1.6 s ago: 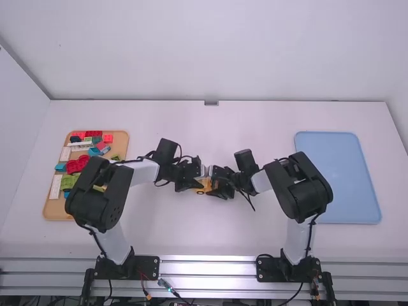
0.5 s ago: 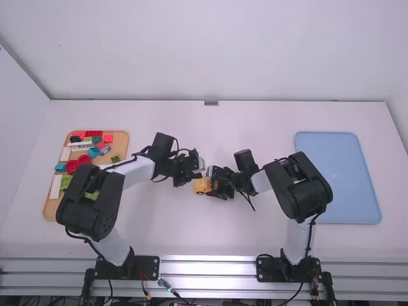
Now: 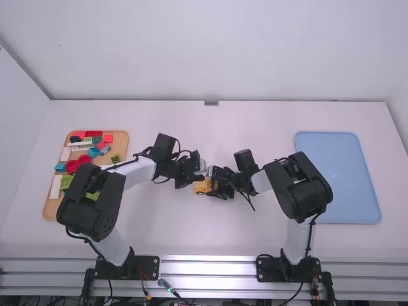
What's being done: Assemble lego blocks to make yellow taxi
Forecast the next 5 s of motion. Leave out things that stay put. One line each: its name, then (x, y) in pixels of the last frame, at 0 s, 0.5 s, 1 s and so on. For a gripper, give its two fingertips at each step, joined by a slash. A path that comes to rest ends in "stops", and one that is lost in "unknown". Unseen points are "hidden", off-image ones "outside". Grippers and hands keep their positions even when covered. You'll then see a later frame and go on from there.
robot's left gripper: (204, 178)/(204, 178) (203, 183)/(203, 183) (204, 183)/(204, 183) (204, 182)/(204, 182) (194, 163)/(194, 163) (148, 133)/(165, 146) (118, 137)/(140, 139) (91, 162)/(115, 152) (87, 162)/(112, 153) (101, 165)/(122, 152) (108, 177)/(122, 161)
robot's right gripper: (207, 193)/(209, 179) (207, 193)/(209, 179) (207, 193)/(209, 178) (207, 192)/(209, 178) (207, 192)/(209, 178) (208, 195)/(210, 175) (213, 196)/(217, 173) (224, 179)/(233, 154) (236, 165)/(251, 143) (236, 156)/(252, 134) (237, 154)/(252, 131)

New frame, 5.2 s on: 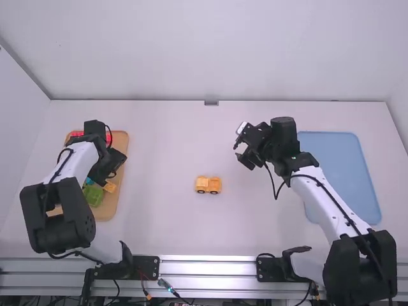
small yellow lego brick: (108, 186) (108, 186) hidden hidden hidden hidden hidden hidden hidden (173, 146) (196, 151)
robot's left gripper: (105, 181)/(119, 164) (103, 191)/(116, 175) (101, 194)/(112, 179) (104, 197)/(115, 184) (107, 197)/(115, 187) (109, 195)/(114, 189) (110, 194)/(112, 192) (103, 172)/(106, 169) (137, 145)/(142, 144) (175, 148)/(178, 150) (198, 152)/(199, 156)
robot's right gripper: (237, 153)/(252, 129) (237, 153)/(252, 129) (236, 154)/(250, 130) (235, 154)/(249, 130) (235, 154)/(249, 130) (234, 154)/(248, 130) (234, 154)/(248, 130) (228, 148)/(245, 125) (221, 141)/(237, 122) (217, 144)/(226, 126) (211, 153)/(213, 134)

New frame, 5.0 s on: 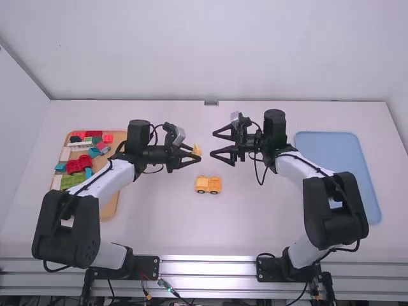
small yellow lego brick: (196, 151) (201, 152) (204, 152) (207, 152) (207, 150) (207, 149) (207, 148) (214, 151) (231, 162) (240, 173) (244, 183)
robot's left gripper: (198, 152)/(199, 156) (203, 154)/(204, 158) (208, 156)/(209, 160) (208, 154)/(209, 158) (208, 152)/(209, 156) (208, 152)/(209, 156) (208, 149)/(209, 159) (201, 141)/(210, 161) (183, 137)/(196, 158) (177, 124)/(191, 146) (177, 124)/(191, 146)
robot's right gripper: (211, 153)/(213, 134) (212, 162)/(208, 141) (208, 159)/(206, 145) (204, 156)/(203, 147) (206, 155)/(204, 146) (206, 155)/(205, 148) (205, 154)/(205, 147) (210, 146)/(213, 142) (230, 158)/(236, 154) (233, 177)/(240, 175) (245, 182)/(252, 182)

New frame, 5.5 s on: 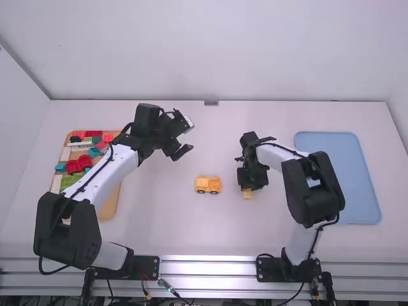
small yellow lego brick: (247, 193) (244, 189) (241, 186) (240, 185) stops
robot's right gripper: (242, 189)/(249, 189) (236, 181)/(243, 182) (244, 183)/(248, 189) (244, 183)/(246, 189) (243, 181)/(244, 187) (240, 178)/(241, 190) (237, 172)/(241, 194) (237, 164)/(247, 186) (248, 145)/(268, 160) (256, 137)/(280, 142) (228, 148)/(238, 126)

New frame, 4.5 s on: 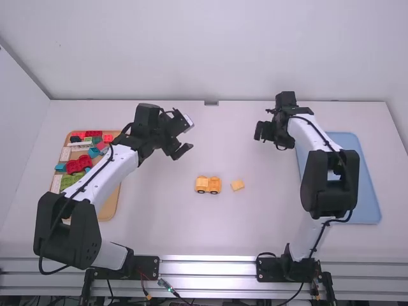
small yellow lego brick: (237, 185) (237, 185) (237, 185) (237, 185) (237, 185) (237, 185) (237, 185) (234, 185) (229, 177) (225, 176) (222, 178)
robot's left gripper: (176, 123)/(191, 145) (178, 130)/(190, 153) (193, 151)/(192, 177) (201, 157)/(198, 184) (203, 160)/(200, 186) (203, 160)/(200, 186) (203, 160)/(200, 186) (203, 160)/(200, 186) (202, 163)/(200, 189) (201, 167)/(200, 192) (203, 169)/(202, 193)
robot's right gripper: (256, 137)/(280, 142) (228, 148)/(238, 126) (218, 176)/(219, 150) (232, 181)/(230, 155) (237, 193)/(233, 170) (236, 191)/(233, 175) (238, 191)/(235, 180) (235, 187)/(234, 184) (232, 181)/(232, 176) (220, 174)/(220, 168) (217, 182)/(218, 176)

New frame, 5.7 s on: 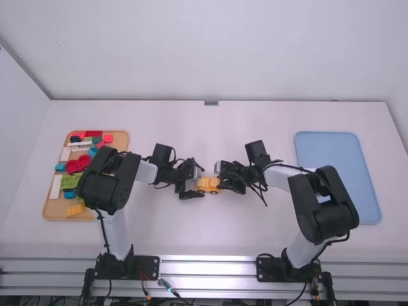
robot's left gripper: (205, 171)/(204, 194) (204, 173)/(204, 193) (206, 175)/(205, 194) (207, 178)/(206, 192) stops

